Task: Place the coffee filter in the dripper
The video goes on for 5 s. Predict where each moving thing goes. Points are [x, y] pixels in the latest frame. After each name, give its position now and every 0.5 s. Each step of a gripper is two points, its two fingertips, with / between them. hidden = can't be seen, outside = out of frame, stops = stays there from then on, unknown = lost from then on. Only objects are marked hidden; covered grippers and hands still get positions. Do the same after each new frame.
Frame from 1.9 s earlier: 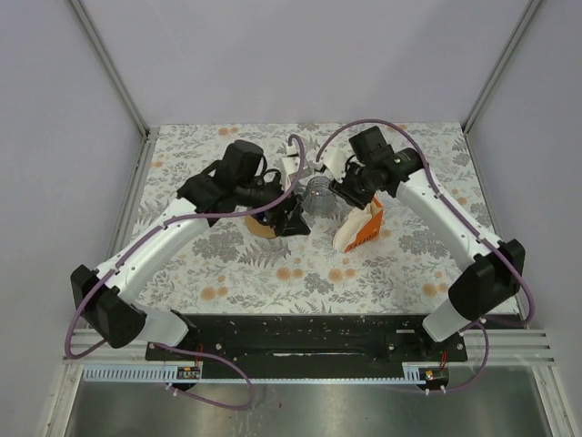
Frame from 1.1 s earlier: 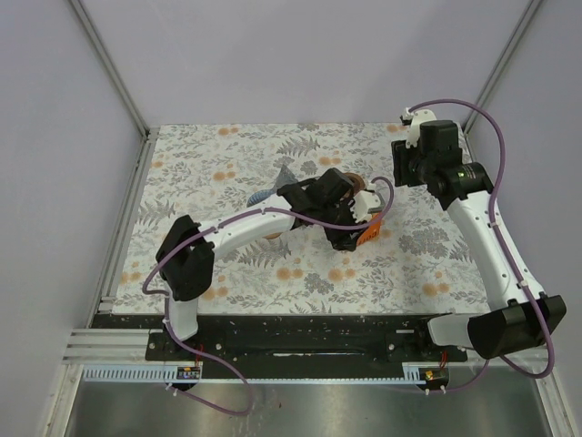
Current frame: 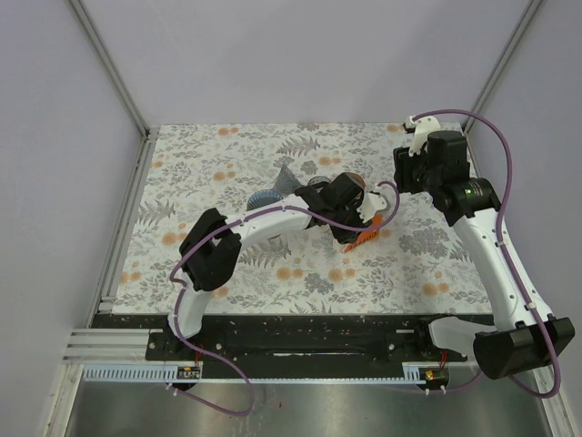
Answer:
white paper coffee filter: [349, 229] [349, 229] [347, 229] [343, 231] [325, 246] [318, 254] [317, 248] [316, 239] hidden [303, 158] [274, 148]
robot's left gripper: [353, 237]/[355, 242] [353, 241]/[353, 241] [350, 238]/[350, 238] [345, 230]/[345, 230] [308, 240]/[308, 240] [294, 251]/[294, 251] [296, 244]/[296, 244] [296, 235]/[296, 235] [297, 188]/[299, 216] [232, 134]/[264, 146] [246, 149]/[270, 145]
robot's right gripper: [394, 177]/[411, 173] [392, 178]/[408, 173] [389, 177]/[406, 172] [387, 177]/[403, 172] [342, 184]/[364, 168] [310, 217]/[326, 206] [306, 228]/[319, 222] [309, 231]/[311, 230] [318, 212]/[318, 212] [318, 152]/[318, 152] [287, 151]/[287, 151]

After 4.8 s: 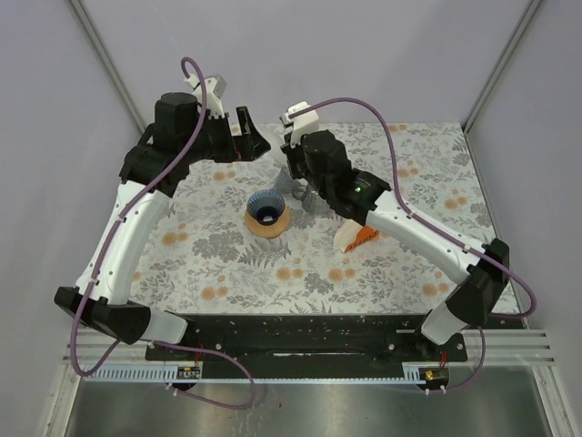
white paper coffee filter: [276, 148] [270, 147] [263, 152] [258, 160] [253, 164] [255, 174] [259, 189] [262, 198] [264, 199] stops
robot's left gripper: [239, 146]/[268, 144] [253, 160]/[272, 155] [259, 157]/[259, 157] [248, 158]/[248, 158] [233, 158]/[233, 158] [232, 169]/[232, 169] [240, 191]/[240, 191] [244, 195]/[244, 195] [241, 194]/[251, 198] [228, 178]/[250, 184] [226, 192]/[247, 190]
robot's right gripper: [290, 149]/[290, 149] [284, 147]/[284, 147] [278, 148]/[278, 148] [260, 165]/[271, 157] [272, 161]/[272, 161] [273, 175]/[273, 175] [279, 198]/[279, 198] [276, 197]/[285, 191] [278, 194]/[287, 189] [272, 184]/[273, 183] [268, 206]/[268, 206]

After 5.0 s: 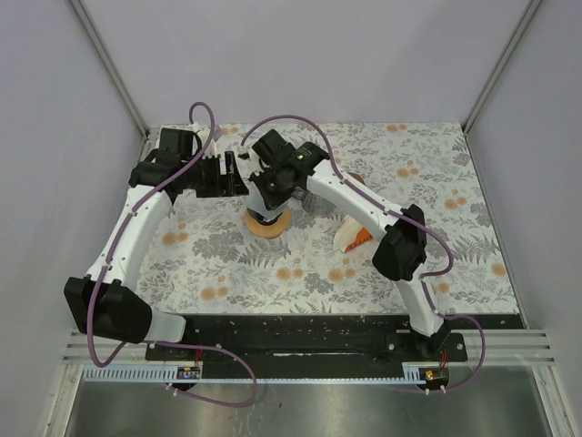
robot's left gripper: [226, 192]/[247, 191] [234, 203]/[248, 200] [237, 204]/[249, 200] [233, 204]/[244, 199] [244, 210]/[252, 205] [246, 209]/[252, 205] [247, 208]/[250, 206] [247, 208]/[250, 206] [245, 208]/[250, 205] [241, 204]/[250, 200] [234, 202]/[248, 196]
robot's right gripper: [268, 208]/[268, 208] [270, 218]/[270, 218] [271, 218]/[271, 218] [271, 218]/[271, 218] [270, 218]/[270, 218] [270, 218]/[270, 218] [270, 217]/[270, 217] [269, 209]/[269, 209] [268, 198]/[268, 198] [281, 180]/[285, 178] [318, 195]/[320, 195]

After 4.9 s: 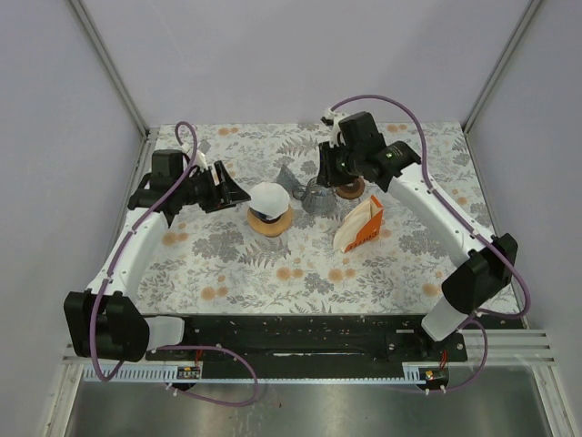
white paper coffee filter: [268, 199] [268, 199] [267, 199] [248, 204] [217, 211] [212, 213] [212, 213] [209, 210] [201, 198] [191, 179] [190, 170]
blue dripper with light wooden collar: [269, 214] [269, 214] [269, 214] [250, 218] [221, 225] [216, 227] [216, 226] [213, 224] [206, 212] [196, 193] [195, 185]
robot's left gripper: [236, 203]/[249, 196] [214, 196]/[231, 188] [204, 195]/[220, 185] [202, 195]/[218, 184] [184, 184]/[200, 173] [174, 177]/[193, 168] [173, 176]/[191, 168] [171, 176]/[190, 167] [171, 176]/[189, 167] [168, 171]/[187, 162] [170, 171]/[188, 162]
robot's right gripper: [317, 182]/[322, 180] [306, 226]/[306, 226] [290, 225]/[290, 225] [274, 229]/[274, 229] [241, 234]/[241, 234] [248, 243]/[248, 243] [233, 256]/[233, 256] [221, 265]/[221, 265] [213, 254]/[213, 254] [201, 226]/[201, 226] [217, 232]/[217, 232]

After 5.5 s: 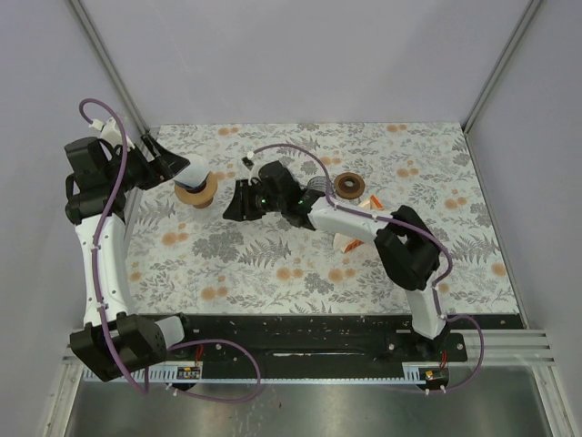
glass server with handle: [317, 197] [317, 197] [317, 197] [315, 200] [299, 219] [282, 235] [275, 240] stops
grey ribbed glass cone: hidden [286, 180] [286, 180] [286, 180] [283, 177] hidden hidden [291, 198] [291, 197] [288, 186] [286, 180]
robot's right gripper: [225, 215]/[231, 214] [284, 179]/[309, 170] [326, 171]/[345, 166] [330, 188]/[333, 187] [322, 202]/[322, 202] [285, 227]/[286, 226] [286, 230]/[292, 219] [339, 152]/[360, 146] [347, 187]/[360, 185] [347, 187]/[360, 185] [351, 178]/[361, 176]

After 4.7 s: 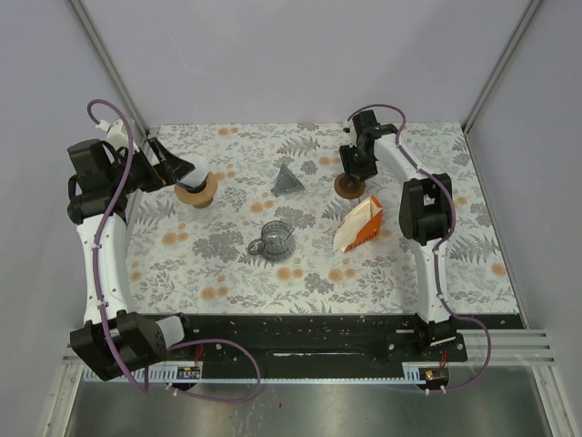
grey ribbed glass cone: [286, 180] [286, 179] [289, 187] [291, 196] [291, 197] [291, 192] hidden [287, 180] [289, 187] [291, 196] [291, 197]
dark brown wooden ring: [349, 186] [349, 185] [350, 182] [339, 146] [274, 170] [259, 180] [258, 183] [231, 167] [220, 186] [238, 182] [236, 180]
robot's left gripper: [171, 172]/[192, 165] [171, 172]/[192, 165] [171, 172]/[192, 165] [182, 171]/[203, 167] [227, 163]/[249, 169] [241, 177]/[249, 178] [251, 187]/[252, 187] [220, 164]/[223, 167] [216, 196]/[215, 198] [230, 191]/[230, 192] [230, 191]/[230, 192]
robot's right gripper: [347, 183]/[360, 181] [351, 180]/[361, 179] [356, 179]/[356, 179] [357, 139]/[357, 139] [280, 166]/[280, 166] [267, 172]/[267, 172] [267, 185]/[273, 179] [289, 168]/[310, 155] [271, 168]/[285, 161] [255, 180]/[267, 178] [252, 180]/[253, 180]

